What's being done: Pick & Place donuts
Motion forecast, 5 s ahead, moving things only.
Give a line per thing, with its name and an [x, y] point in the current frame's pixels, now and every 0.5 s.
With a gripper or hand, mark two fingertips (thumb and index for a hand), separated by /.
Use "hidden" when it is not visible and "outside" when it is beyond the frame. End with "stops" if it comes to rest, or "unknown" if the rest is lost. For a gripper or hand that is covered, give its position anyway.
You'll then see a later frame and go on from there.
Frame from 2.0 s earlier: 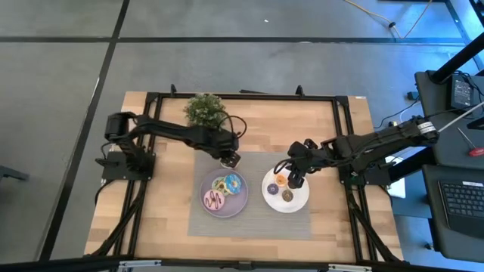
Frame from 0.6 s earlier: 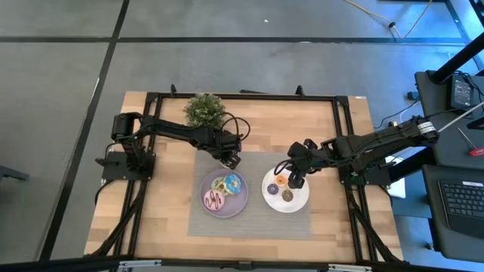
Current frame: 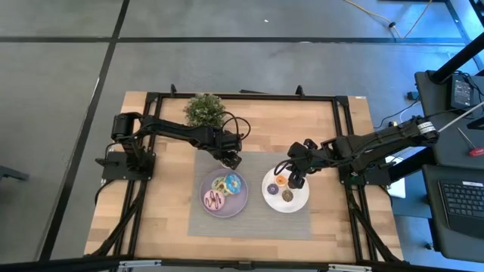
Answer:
chocolate drizzled donut: [229, 161] [229, 161] [231, 162] [233, 162] [234, 162] [234, 161] [235, 162] [235, 178] [235, 194] [235, 201] [235, 201]
robot's left gripper: [223, 154]/[230, 159] [222, 154]/[230, 159] [222, 156]/[229, 160] [225, 156]/[230, 159] [227, 159]/[233, 162] [228, 162]/[231, 163] [232, 156]/[233, 157] [232, 180]/[232, 182] [231, 189]/[231, 192] [231, 193]/[232, 194] [229, 197]/[229, 198]

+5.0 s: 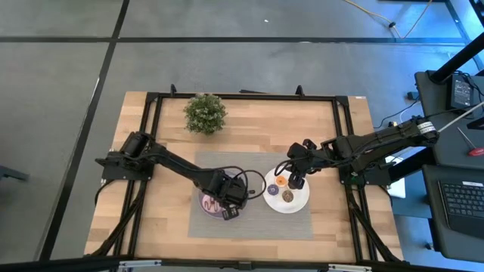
chocolate drizzled donut: [235, 201] [231, 199] [229, 197] [228, 195] stops
purple plate: [222, 195] [219, 193] [217, 192] [215, 190] stops
robot's left gripper: [229, 197]/[229, 198] [225, 195]/[226, 198] [221, 193]/[223, 198] [220, 186]/[222, 191] [220, 185]/[223, 190] [221, 183]/[223, 188] [222, 184]/[225, 188] stops
robot's right gripper: [286, 169]/[288, 164] [286, 169]/[288, 164] [286, 169]/[288, 164] [279, 176]/[281, 170] [250, 195]/[251, 189] [235, 203]/[235, 197] [233, 197]/[234, 191] [233, 195]/[235, 189] [237, 193]/[239, 188] [236, 191]/[237, 185] [231, 194]/[233, 188]

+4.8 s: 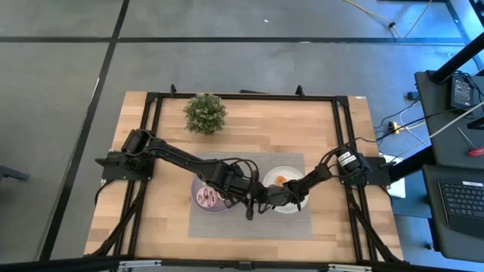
robot's left gripper: [223, 182]/[226, 187] [224, 182]/[227, 186] [219, 178]/[222, 183] [219, 158]/[222, 163] [222, 145]/[226, 152] [242, 146]/[243, 155] [219, 138]/[219, 145] [190, 128]/[191, 134] [185, 135]/[185, 140] [189, 134]/[190, 139] [188, 130]/[189, 135]
robot's right gripper: [231, 195]/[232, 189] [231, 194]/[233, 189] [231, 195]/[232, 189] [252, 192]/[251, 186] [284, 174]/[283, 168] [289, 158]/[288, 153] [290, 157]/[290, 151] [289, 153]/[289, 148] [297, 146]/[297, 141] [300, 144]/[300, 139] [302, 142]/[303, 137]

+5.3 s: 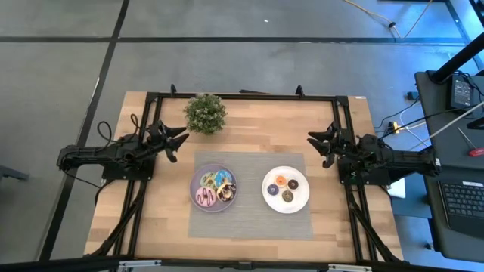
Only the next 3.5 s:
human hand: outside outside outside outside outside outside [476, 244]/[467, 240] [469, 239]/[459, 233]

